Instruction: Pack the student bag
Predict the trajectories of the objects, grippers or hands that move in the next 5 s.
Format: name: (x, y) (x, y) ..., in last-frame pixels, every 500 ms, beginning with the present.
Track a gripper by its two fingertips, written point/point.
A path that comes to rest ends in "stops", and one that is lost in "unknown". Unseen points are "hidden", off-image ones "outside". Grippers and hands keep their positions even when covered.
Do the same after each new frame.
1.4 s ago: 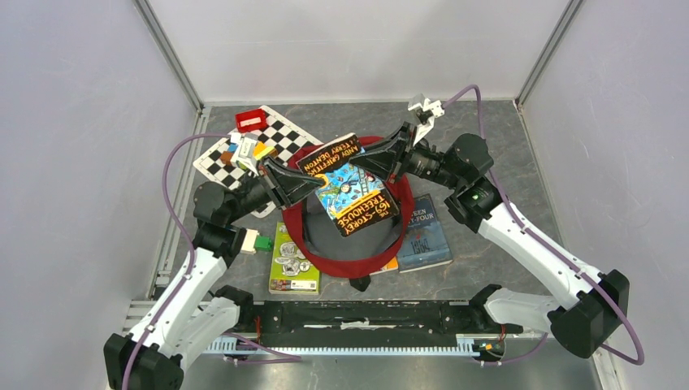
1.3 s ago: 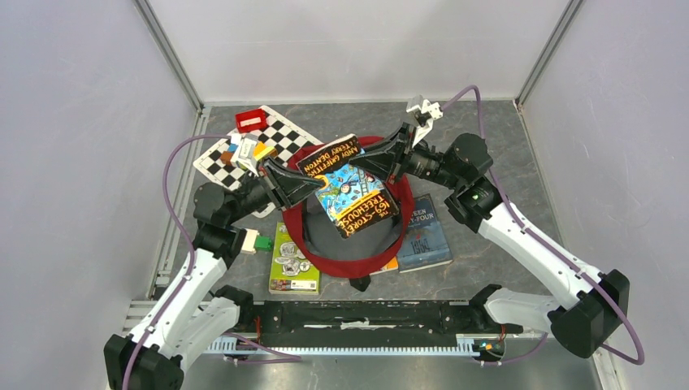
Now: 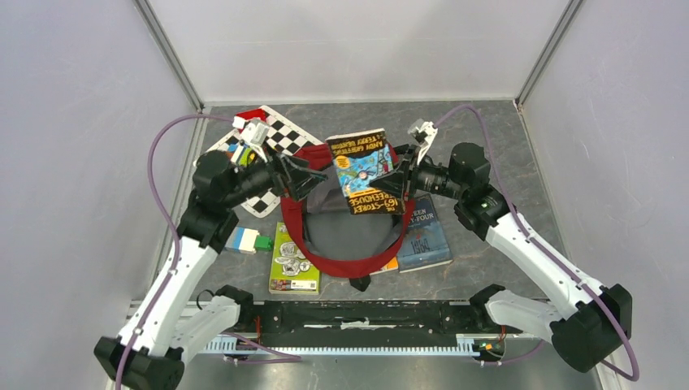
black and blue Treehouse book: (365, 172) (367, 189) (369, 206) (371, 224) (362, 234) (361, 224) (362, 207) (363, 202) (363, 195) (358, 174) (360, 177)
red backpack with grey lining: (348, 208) (348, 207) (348, 206) (348, 206) (349, 207) (351, 207) (354, 206) (355, 202) (356, 198) (357, 189) (358, 187)
robot's left gripper: (310, 162)/(327, 173) (303, 185)/(328, 185) (330, 191)/(330, 191) (336, 160)/(336, 160) (338, 158)/(338, 158) (342, 156)/(342, 156) (339, 158)/(339, 158) (338, 157)/(338, 157) (338, 154)/(338, 154) (335, 159)/(335, 159) (333, 159)/(333, 159)
robot's right gripper: (370, 182)/(371, 179) (385, 211)/(388, 211) (391, 215)/(393, 216) (372, 229)/(374, 229) (357, 242)/(360, 243) (358, 241)/(360, 243) (361, 207)/(362, 209) (361, 197)/(363, 199) (363, 196)/(364, 199) (360, 167)/(361, 170) (361, 172)/(371, 183)

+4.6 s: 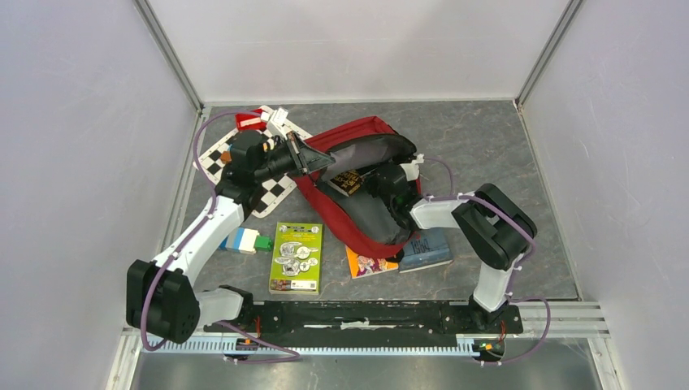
blue Nineteen Eighty-Four book: (418, 234) (418, 234) (418, 234) (418, 234) (418, 234) (418, 234) (412, 233) (404, 234) (397, 235) (392, 233) (391, 231)
orange and purple Roald Dahl book: (368, 243) (368, 243) (368, 243) (368, 243) (368, 243) (368, 243) (363, 243) (355, 241) (348, 240) (343, 239) (340, 239)
robot's left gripper: (335, 160)/(335, 160) (329, 158)/(329, 158) (318, 153)/(318, 153) (302, 167)/(310, 162) (287, 166)/(310, 156) (285, 179)/(308, 168) (292, 175)/(312, 163) (324, 191)/(335, 185) (334, 191)/(336, 190) stops
robot's right gripper: (358, 167)/(360, 169) (367, 176)/(381, 189) (384, 169)/(409, 174) (398, 162)/(424, 161) (426, 184)/(452, 185) (423, 230)/(446, 227) (418, 235)/(435, 232) (417, 237)/(423, 237) (415, 234)/(418, 234) (406, 233)/(412, 233) (412, 229)/(412, 229)

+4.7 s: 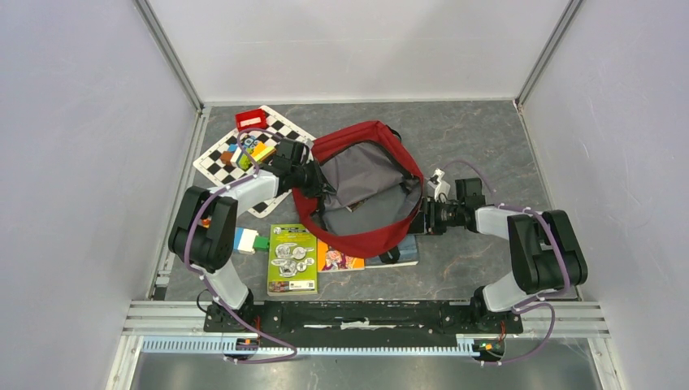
blue Nineteen Eighty-Four book: (390, 232) (397, 227) (410, 217) (423, 208) stops
robot's left gripper: (335, 193)/(336, 193) (332, 193)/(337, 192) (326, 178)/(353, 175) (386, 168)/(411, 159) (364, 172)/(394, 166) (377, 157)/(408, 152) (403, 183)/(431, 179) (408, 179)/(432, 175) (419, 176)/(440, 173) (426, 182)/(426, 182) (425, 182)/(425, 182)
robot's right gripper: (404, 231)/(409, 232) (435, 218)/(435, 218) (454, 207)/(454, 207) (444, 196)/(444, 196) (441, 194)/(441, 194) (438, 193)/(438, 193) (434, 194)/(434, 194) (432, 193)/(432, 193) (430, 193)/(430, 193) (427, 195)/(428, 195) (414, 199)/(436, 194)

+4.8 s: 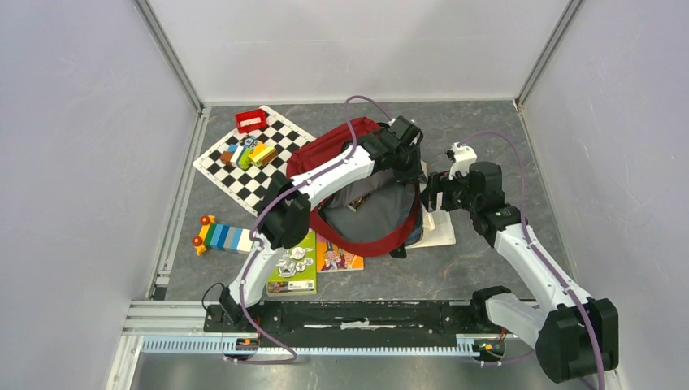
blue Nineteen Eighty-Four book: (423, 206) (423, 206) (423, 205) (424, 204) (424, 204) (425, 203) (425, 203) (427, 202) (447, 185) (416, 131) (387, 90)
robot's left gripper: (424, 181)/(424, 181) (425, 182)/(425, 182) (424, 180)/(424, 180) (425, 178)/(425, 178) (425, 177)/(425, 177) (424, 177)/(424, 177) (424, 177)/(424, 177) (425, 176)/(425, 176) (402, 166)/(429, 159) (368, 138)/(390, 130) (379, 129)/(389, 123)
robot's right gripper: (420, 196)/(441, 190) (407, 206)/(427, 202) (407, 211)/(427, 206) (410, 221)/(430, 212) (414, 218)/(434, 209) (412, 213)/(432, 205) (416, 213)/(438, 205) (421, 216)/(433, 211) (452, 203)/(455, 202) (437, 139)/(440, 139) (408, 122)/(410, 121)

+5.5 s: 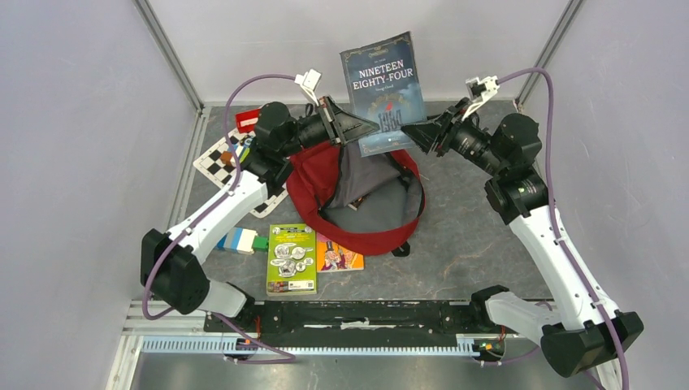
blue Nineteen Eighty-Four book: (384, 94) (385, 116) (385, 111) (386, 106) (387, 103) (384, 102) (380, 93) (379, 73) (379, 71) (378, 78) (376, 91)
robot's left gripper: (378, 126)/(379, 126) (374, 144)/(376, 143) (377, 139)/(378, 139) (377, 134)/(377, 134) (379, 131)/(380, 131) (378, 132)/(379, 132) (376, 126)/(377, 126) (378, 109)/(378, 110) (377, 105)/(378, 106) (374, 112)/(375, 112) (369, 121)/(370, 121)
robot's right gripper: (404, 124)/(412, 120) (394, 129)/(410, 120) (391, 133)/(400, 126) (391, 138)/(397, 131) (392, 137)/(396, 129) (390, 142)/(397, 136) (391, 147)/(396, 142) (394, 135)/(391, 130) (403, 134)/(395, 122) (405, 129)/(397, 117) (405, 123)/(400, 115)

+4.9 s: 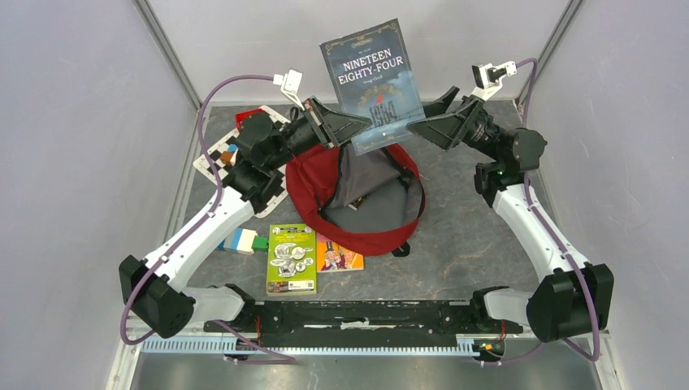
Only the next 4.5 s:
red backpack with grey lining: (355, 186) (355, 186) (355, 186) (355, 186) (355, 186) (358, 183) (363, 179) (363, 173) stops
blue Nineteen Eighty-Four book: (375, 87) (386, 100) (410, 149) (416, 186) (409, 201) (401, 194) (393, 180) (374, 168) (365, 169) (363, 173)
robot's left gripper: (369, 119)/(370, 119) (380, 133)/(381, 133) (350, 145)/(372, 142) (335, 181)/(360, 173) (356, 166)/(356, 166) (368, 143)/(368, 143) (369, 146)/(369, 146) (370, 145)/(370, 145) (360, 144)/(360, 144) (349, 152)/(349, 152)
robot's right gripper: (407, 124)/(401, 113) (400, 120)/(400, 119) (415, 145)/(417, 147) (419, 196)/(422, 198) (412, 206)/(414, 209) (404, 200)/(406, 203) (400, 190)/(402, 192) (375, 176)/(378, 178) (356, 173)/(373, 180) (368, 178)/(381, 179)

